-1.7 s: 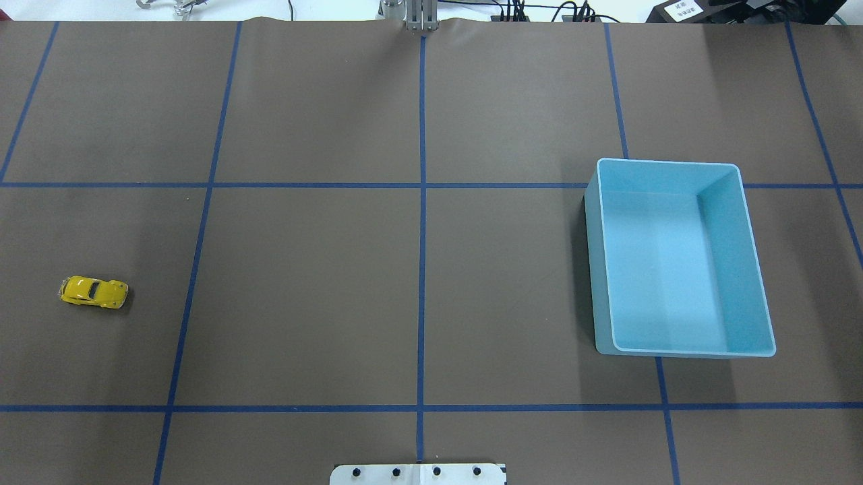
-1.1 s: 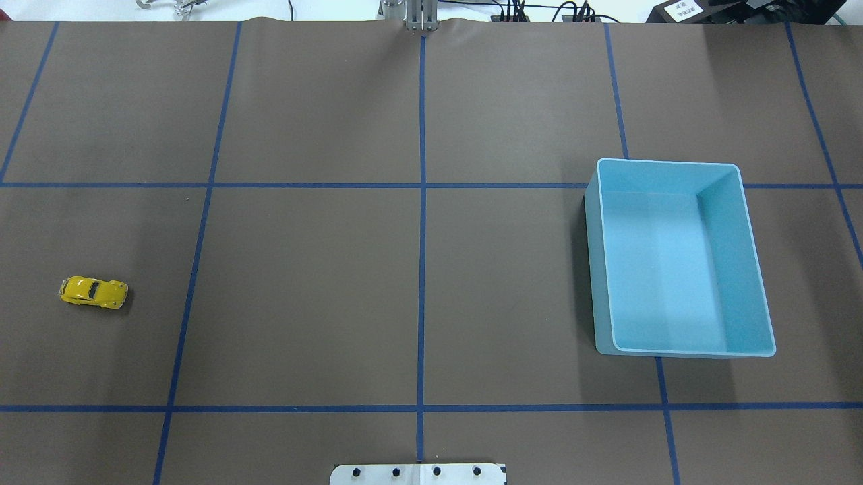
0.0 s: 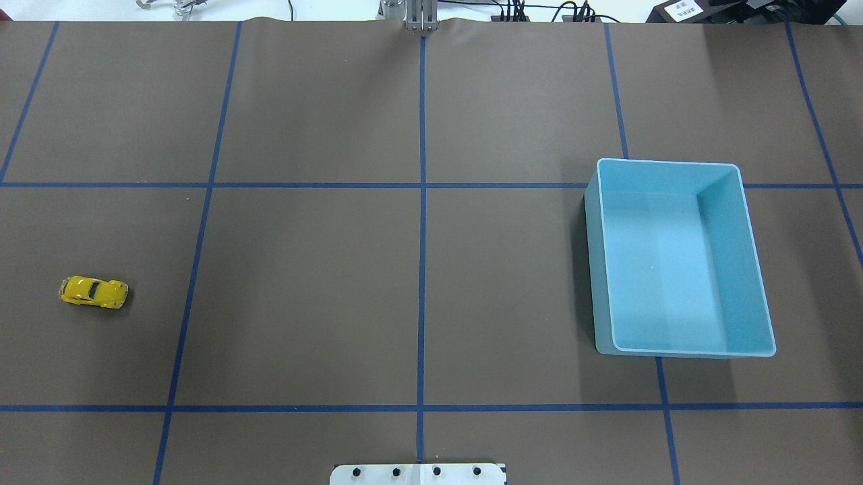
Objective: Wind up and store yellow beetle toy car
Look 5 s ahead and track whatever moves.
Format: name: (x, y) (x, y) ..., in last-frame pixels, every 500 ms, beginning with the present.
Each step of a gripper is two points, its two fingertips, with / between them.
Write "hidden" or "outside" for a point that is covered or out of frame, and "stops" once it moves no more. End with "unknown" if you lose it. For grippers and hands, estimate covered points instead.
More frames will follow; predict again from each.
robot's left gripper: outside/(8, 232) (79, 230)/(85, 280) (111, 234)/(95, 286) (108, 252)/(89, 304) (106, 268)/(86, 320) (116, 276)/(98, 328) (111, 279)/(94, 330) (116, 282)/(100, 327) (121, 281)/(105, 326) stops

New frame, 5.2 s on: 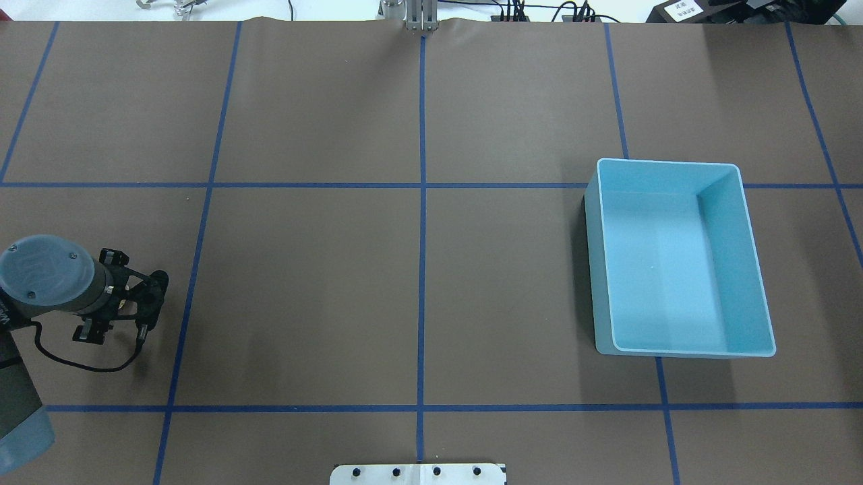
yellow beetle toy car: (93, 292) (93, 292) (93, 292) (99, 289) (127, 275) (186, 251) (220, 253) (218, 261) (213, 265) stops
robot's left gripper: (123, 279)/(108, 324) (117, 273)/(102, 318) (116, 277)/(103, 317) (125, 289)/(117, 315) (144, 262)/(137, 290) (212, 231)/(210, 259) (239, 238)/(237, 265) (238, 249)/(237, 275) (231, 251)/(230, 277) (228, 254)/(228, 280) (236, 253)/(234, 279)

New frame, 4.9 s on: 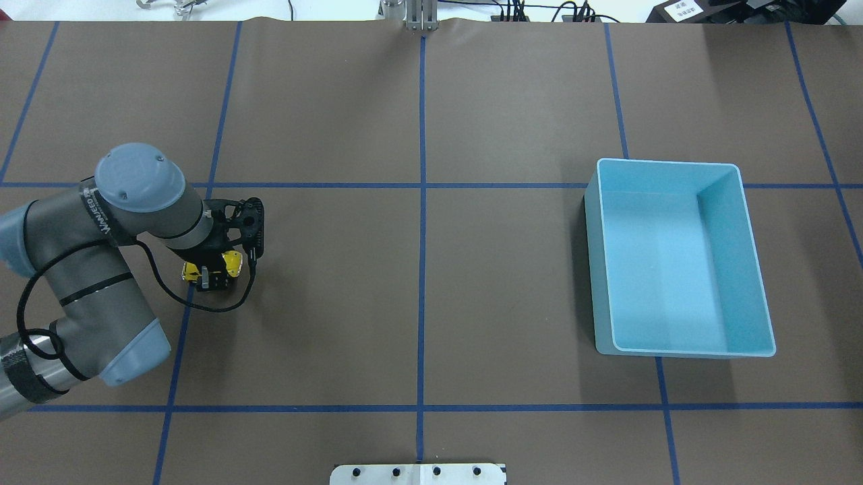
yellow beetle toy car: (212, 267) (212, 265) (213, 264) (207, 265) (197, 268) (187, 269) (187, 264) (210, 255) (224, 250) stops
robot's left gripper: (234, 253)/(233, 279) (237, 253)/(234, 279) (233, 252)/(230, 278) (230, 253)/(226, 278) (220, 255)/(215, 281) (210, 256)/(205, 282) (209, 250)/(204, 277) (230, 239)/(227, 265) (246, 237)/(243, 263) stops

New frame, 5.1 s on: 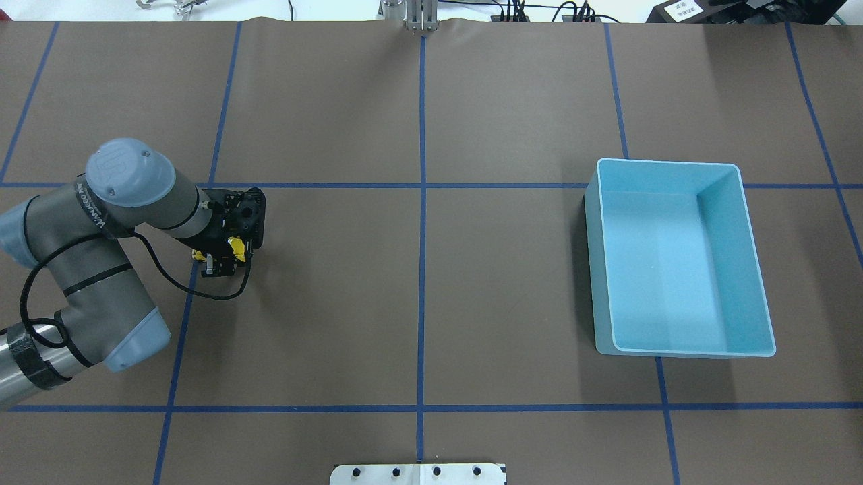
yellow beetle toy car: (221, 251) (213, 254) (203, 257) (195, 261) (194, 261) (209, 255) (224, 249) (223, 251) (218, 256) (212, 259) (205, 261)
robot's left gripper: (243, 238)/(240, 263) (236, 240)/(233, 266) (226, 244)/(222, 269) (216, 247)/(212, 273) (213, 244)/(209, 270) (233, 234)/(233, 260) (247, 235)/(247, 261) (248, 239)/(246, 265) (241, 246)/(238, 271) (234, 248)/(231, 274) (229, 249)/(225, 275)

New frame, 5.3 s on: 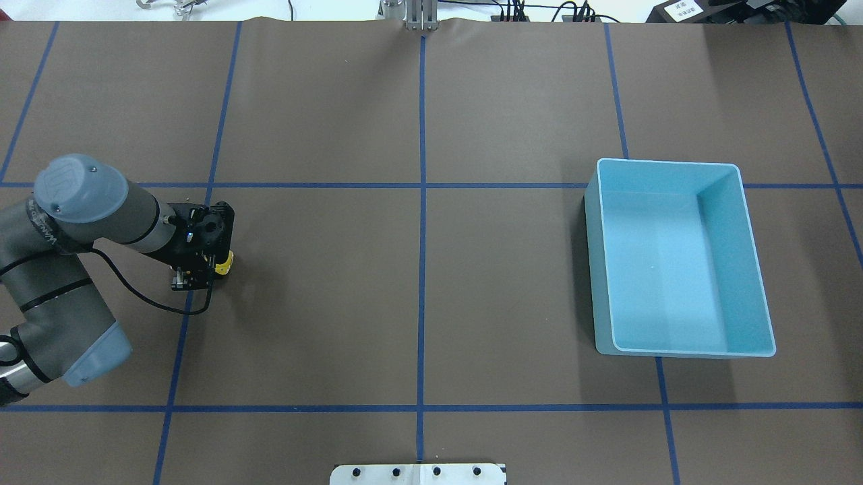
yellow beetle toy car: (201, 261) (193, 264) (177, 268) (166, 269) (167, 269) (207, 278) (284, 300) (369, 325) (420, 340) stops
robot's left gripper: (223, 250)/(219, 276) (214, 254)/(210, 279) (202, 258)/(197, 284) (184, 259)/(178, 287) (163, 229)/(156, 274) (152, 218)/(146, 266) (151, 221)/(144, 268) (148, 222)/(142, 269) (113, 203)/(111, 250) (30, 177)/(41, 221) outside

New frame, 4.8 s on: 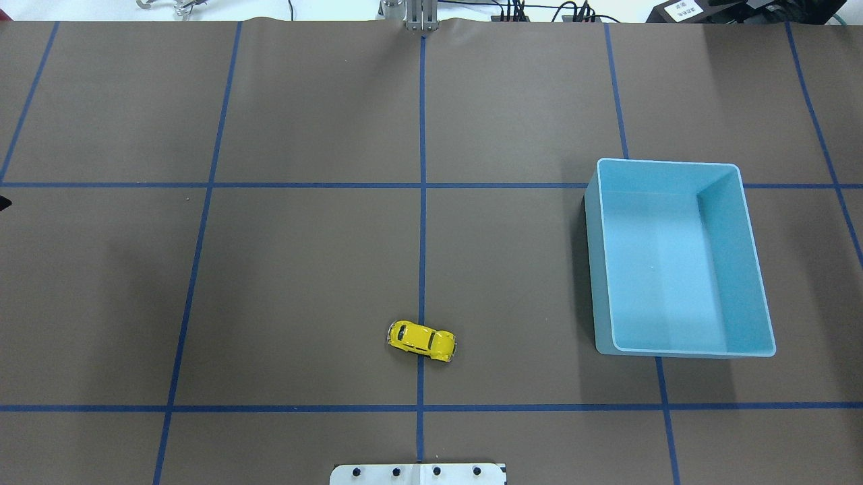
robot's left gripper: outside/(5, 206) outside outside outside outside outside stops
robot's right gripper: outside outside (769, 163)/(815, 139) (608, 253)/(643, 210) (493, 350)/(515, 295) (440, 361)/(460, 308) (419, 352)/(441, 302) (404, 353)/(425, 304) (399, 371)/(422, 323) (401, 367)/(420, 327) (399, 349)/(411, 325)

